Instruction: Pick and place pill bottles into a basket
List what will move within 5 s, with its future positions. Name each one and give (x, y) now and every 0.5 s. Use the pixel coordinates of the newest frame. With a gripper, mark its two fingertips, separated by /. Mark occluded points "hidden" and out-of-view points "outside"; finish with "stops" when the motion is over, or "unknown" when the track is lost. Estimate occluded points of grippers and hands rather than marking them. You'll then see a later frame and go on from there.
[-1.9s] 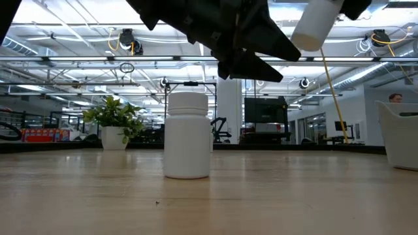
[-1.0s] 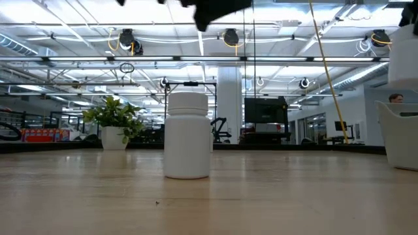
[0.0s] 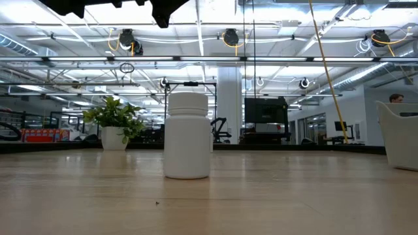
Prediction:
robot's left gripper: outside outside outside outside outside outside (121, 27)/outside (34, 7)/outside (80, 24)/outside (205, 13)/outside outside
robot's right gripper: outside outside outside outside outside outside/(415, 65) outside outside outside outside outside

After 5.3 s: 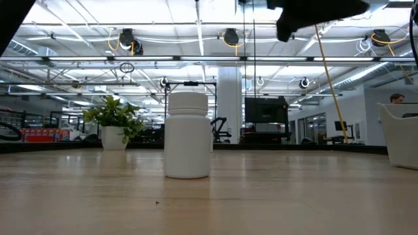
robot's left gripper: (363, 5)/outside outside outside (5, 2)/outside outside outside outside outside outside outside outside

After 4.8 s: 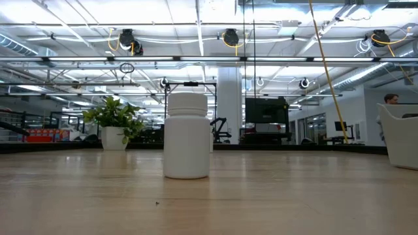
white pill bottle: hidden (5, 98) (95, 31) (138, 31) (168, 33) (174, 39) (174, 40) (173, 40) (175, 42) (208, 32) (274, 17)
robot's left gripper: outside (23, 141)/outside (116, 71)/(102, 48) (145, 61)/(138, 42) (170, 60)/(165, 46) (177, 66)/(171, 53) (177, 67)/(172, 55) (176, 67)/(171, 54) (178, 67)/(172, 52) (182, 68)/(176, 56) (202, 25)/(198, 7)
robot's right gripper: outside outside outside outside outside/(238, 23) (205, 21)/(204, 41) (198, 20)/(195, 41) (179, 19)/(179, 40) (180, 27)/(180, 40) (211, 21)/(209, 33) outside/(280, 12)

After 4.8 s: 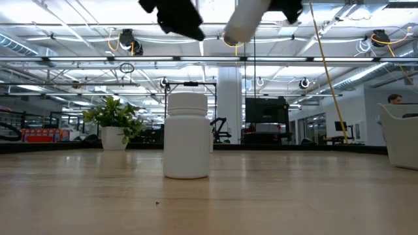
white pill bottle: (248, 15) (313, 20) (371, 28) (405, 49) (406, 88) (407, 127) (407, 135) stops
robot's left gripper: (202, 42)/(199, 29) (189, 19)/outside (173, 15)/outside (172, 10)/outside (172, 9)/outside (172, 9)/outside (172, 9)/outside (172, 9)/outside (171, 13)/outside (151, 43)/(137, 19) (138, 89)/(128, 71)
robot's right gripper: (253, 1)/(250, 14) (313, 12)/(308, 25) (360, 13)/(355, 25) (407, 22)/(398, 34) (411, 82)/(406, 88) (410, 124)/(406, 125) (407, 127)/(403, 130) (411, 115)/(404, 121) (393, 71)/(385, 87) outside/(332, 2) outside

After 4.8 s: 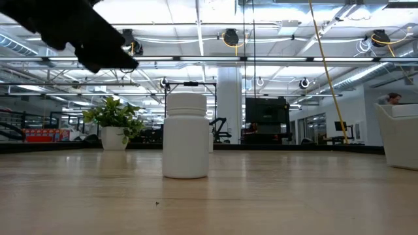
white pill bottle: (187, 136) (187, 136) (187, 136) (196, 136) (204, 136) (211, 136) (219, 134) (221, 122) (201, 106) (163, 104) (146, 87)
robot's left gripper: (139, 65)/(126, 42) (142, 116)/(132, 101) (156, 141)/(147, 127) (174, 156)/(164, 145) (194, 171)/(189, 163) (206, 157)/(205, 146) (229, 177)/(231, 171) (229, 170)/(230, 164) (214, 123)/(211, 114) (165, 119)/(159, 114) (145, 109)/(138, 107)
robot's right gripper: outside outside outside outside outside outside outside outside outside outside/(275, 4) (225, 35)/(224, 51)

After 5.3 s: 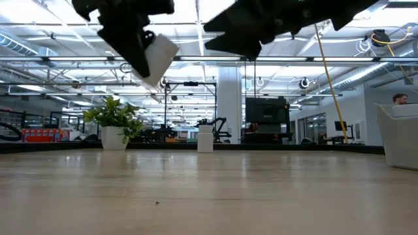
white pill bottle: (155, 61) (159, 60) (161, 58) (163, 57) (167, 55) (174, 51) (202, 44) (273, 14) (336, 10) (404, 23) hidden
robot's left gripper: (155, 82)/(149, 79) (162, 79)/(156, 76) (163, 78)/(157, 75) (164, 78)/(159, 74) (165, 78)/(159, 73) (173, 74)/(169, 70) (180, 56)/(176, 50) (203, 32)/(202, 14) (198, 46)/(192, 20) (180, 28)/outside (180, 31)/outside
robot's right gripper: (205, 38)/(206, 53) (182, 38)/(186, 56) (170, 41)/(177, 56) (170, 43)/(176, 57) (171, 43)/(174, 52) (177, 39)/(180, 48) (203, 29)/(204, 39) outside/(274, 8) outside/(330, 7) (399, 8)/(391, 24) outside

